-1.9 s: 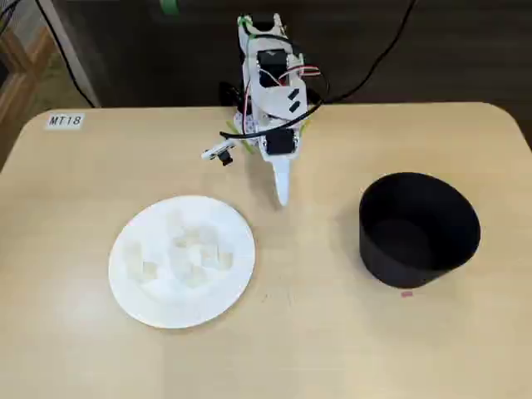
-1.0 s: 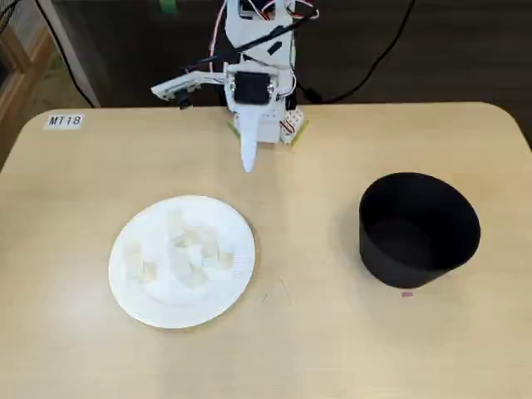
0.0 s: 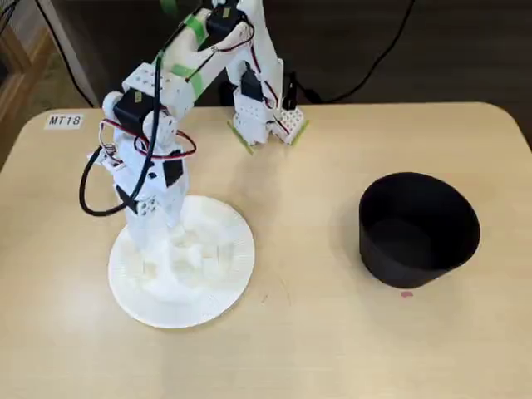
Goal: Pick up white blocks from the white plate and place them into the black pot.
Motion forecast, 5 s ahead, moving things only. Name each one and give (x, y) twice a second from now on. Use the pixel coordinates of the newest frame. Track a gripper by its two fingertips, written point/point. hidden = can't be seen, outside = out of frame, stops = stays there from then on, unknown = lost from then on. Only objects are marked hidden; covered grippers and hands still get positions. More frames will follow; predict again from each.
white block: (141, 265) (141, 266) (140, 266) (235, 266) (367, 246) (412, 223) (387, 242) stops
white robot gripper: (139, 249)/(173, 228) (134, 258)/(165, 241) (129, 267)/(156, 253) (225, 275)/(240, 262) (367, 259)/(361, 246) (426, 223)/(406, 212) (408, 211)/(390, 200) (261, 198)/(259, 192) (195, 192)/(202, 189) (162, 220)/(194, 199) (150, 240)/(188, 218)

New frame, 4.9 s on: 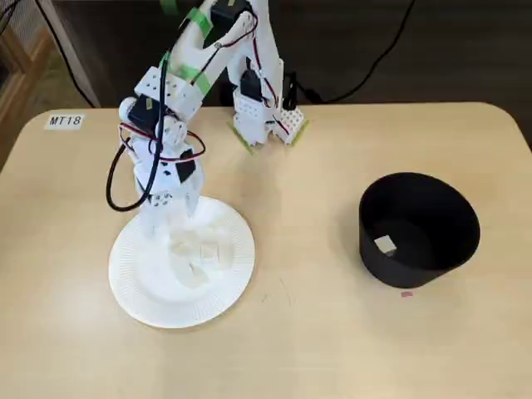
white block: (181, 234) (169, 237) (239, 208) (385, 183) (412, 213) (408, 256) (407, 264) stops
white block: (188, 268) (188, 268) (188, 268) (188, 268) (188, 268) (188, 268) (188, 268) (188, 268) (188, 268) (188, 268) (173, 254)
white robot gripper: (150, 239)/(190, 215) (150, 244)/(179, 228) (234, 219)/(246, 208) (397, 188)/(382, 184) (353, 193)/(342, 190) (257, 206)/(258, 202) (212, 227)/(225, 215) (180, 250)/(206, 228) (155, 269)/(192, 241) (167, 271)/(197, 253) (161, 267)/(186, 251)

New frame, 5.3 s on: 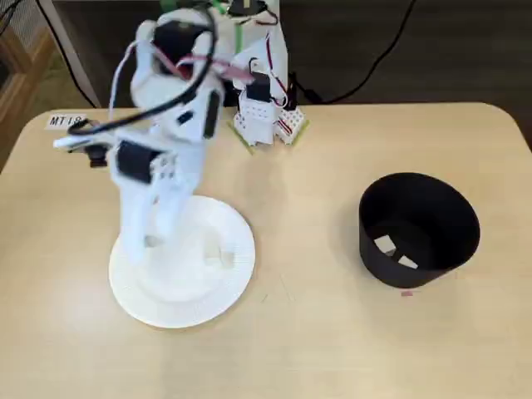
white block: (151, 234) (432, 156) (418, 180) (415, 206) (394, 226) (387, 228) stops
white block: (213, 255) (213, 255) (213, 255) (213, 255) (213, 255) (213, 255) (213, 255) (213, 255) (215, 252) (262, 225) (458, 166)
white robot gripper: (135, 259)/(165, 235) (440, 160)/(426, 160) (426, 184)/(413, 185) (407, 202)/(397, 201) (312, 213)/(310, 205) (222, 229)/(224, 215) (210, 244)/(214, 226) (212, 261)/(215, 240) (214, 259)/(217, 244) (269, 232)/(263, 220) (478, 165)/(449, 169)

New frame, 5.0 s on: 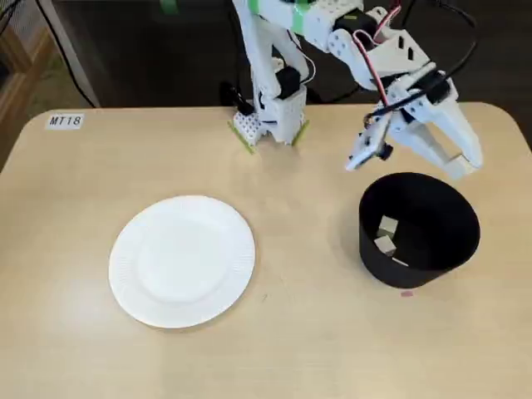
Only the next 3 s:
white block: (458, 166) (435, 205) (428, 240) (420, 234) stops
white robot gripper: (478, 165)/(449, 169) (456, 198)/(426, 202) (465, 193)/(407, 205) (312, 159)/(302, 158) (280, 175)/(280, 170) (279, 203)/(279, 198) (281, 203)/(280, 198)

